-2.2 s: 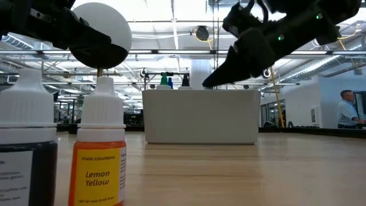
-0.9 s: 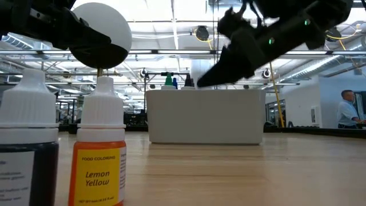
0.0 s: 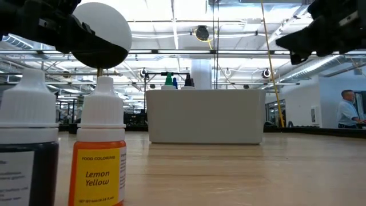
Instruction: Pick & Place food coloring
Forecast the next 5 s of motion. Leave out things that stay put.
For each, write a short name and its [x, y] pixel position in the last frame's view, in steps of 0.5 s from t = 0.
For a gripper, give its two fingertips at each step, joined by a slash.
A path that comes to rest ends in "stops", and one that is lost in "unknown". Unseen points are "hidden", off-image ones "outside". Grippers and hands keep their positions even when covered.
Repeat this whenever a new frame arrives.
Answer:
dark food coloring bottle: [27, 143] [27, 143] [26, 143] [26, 143] [26, 143] [26, 143] [26, 143] [26, 143] [26, 143] [31, 144] [44, 124]
robot's left gripper: [114, 46]/[112, 46] [116, 55]/[115, 54] [27, 37]/[26, 36] outside [86, 78]/[19, 15] [76, 95]/[22, 61] [49, 133]/outside [56, 130]/outside [53, 162]/outside [55, 163]/outside [44, 170]/[5, 177]
robot's right gripper: [276, 34]/[276, 34] [289, 30]/[289, 30] [289, 35]/[289, 35] [289, 37]/[289, 37] [292, 42]/[292, 42] stops

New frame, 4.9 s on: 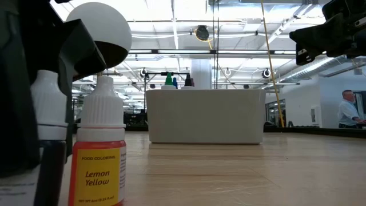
dark food coloring bottle: [35, 144] [85, 51] [160, 0] [181, 17] [203, 34] [214, 31] [225, 28] [236, 46] hidden hidden hidden
robot's left gripper: [40, 172]/outside [81, 49]/[64, 32] [162, 4]/outside [204, 16]/[202, 12] [215, 42]/[213, 41] [218, 40]/[216, 39] [239, 17]/[237, 14] [243, 67]/[243, 67] [244, 104]/[245, 105] [243, 116]/[243, 117] [247, 111]/[247, 113]

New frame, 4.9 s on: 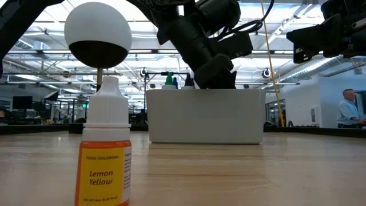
robot's left gripper: [245, 114]/[245, 116] [216, 17]/[211, 12] outside [117, 43]/[117, 43] [110, 17]/[110, 16] [110, 24]/[109, 23] [110, 29]/[109, 29] [109, 42]/[107, 40] [109, 46]/[107, 44] [112, 44]/[111, 43] [112, 45]/[111, 44]
robot's right gripper: [289, 43]/[289, 43] [289, 43]/[289, 43] [289, 43]/[289, 43] [289, 44]/[289, 44] [289, 41]/[289, 41] [289, 41]/[289, 41] [252, 10]/[252, 10] [166, 9]/[161, 21] outside/[138, 20] outside/[87, 47] [106, 64]/[113, 83]

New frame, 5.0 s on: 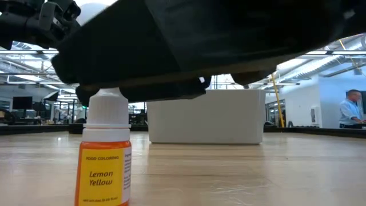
lemon yellow food coloring bottle: [105, 145] [105, 145] [105, 145] [105, 145] [148, 90] [191, 34] [225, 34] hidden hidden hidden [234, 77]
robot's right gripper: [106, 64]/[113, 83] [114, 70]/[118, 86] [123, 86]/[126, 99] [118, 87]/[121, 97] [125, 100]/[126, 103] [171, 23]/[170, 27] [225, 43]/[226, 43] [217, 78]/[218, 78] [215, 83]/[215, 83] [220, 78]/[220, 78] [233, 70]/[231, 71]

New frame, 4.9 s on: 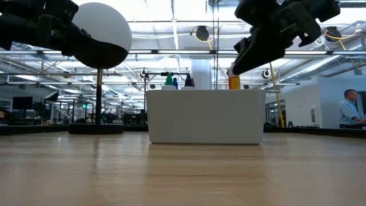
white bin with dropper bottles: [205, 117] [205, 117] [206, 117] [214, 117] stops
robot's left gripper: [111, 47]/[110, 47] [112, 45]/[111, 45] [112, 45]/[111, 45] [112, 45]/[111, 45] [112, 45]/[111, 45] [112, 45]/[111, 45] [113, 43]/[112, 43] [103, 25]/[103, 25] [100, 29]/[100, 29] [96, 32]/[96, 32] [97, 35]/[97, 35]
robot's right gripper: [230, 66]/[229, 67] [231, 93]/[230, 92] [232, 95]/[231, 95] [234, 99]/[233, 99] [230, 94]/[228, 95] [232, 62]/[229, 65] [263, 43]/[263, 44] [284, 37]/[284, 37] [289, 34]/[289, 34] [288, 39]/[288, 39] [288, 35]/[288, 35]

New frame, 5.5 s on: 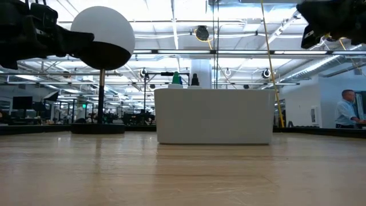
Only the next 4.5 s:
robot's left gripper: [95, 37]/[95, 37] [88, 32]/[88, 32] [95, 46]/[95, 46] [97, 50]/[97, 50] [95, 62]/[95, 62] [79, 36]/[79, 36] [86, 58]/[86, 58] [89, 74]/[89, 73] stops
robot's right gripper: [298, 14]/[298, 14] [298, 23]/[298, 23] [299, 11]/[299, 11] [302, 30]/[302, 30] [285, 46]/[285, 46] [286, 43]/[286, 43] [286, 50]/[286, 50] stops

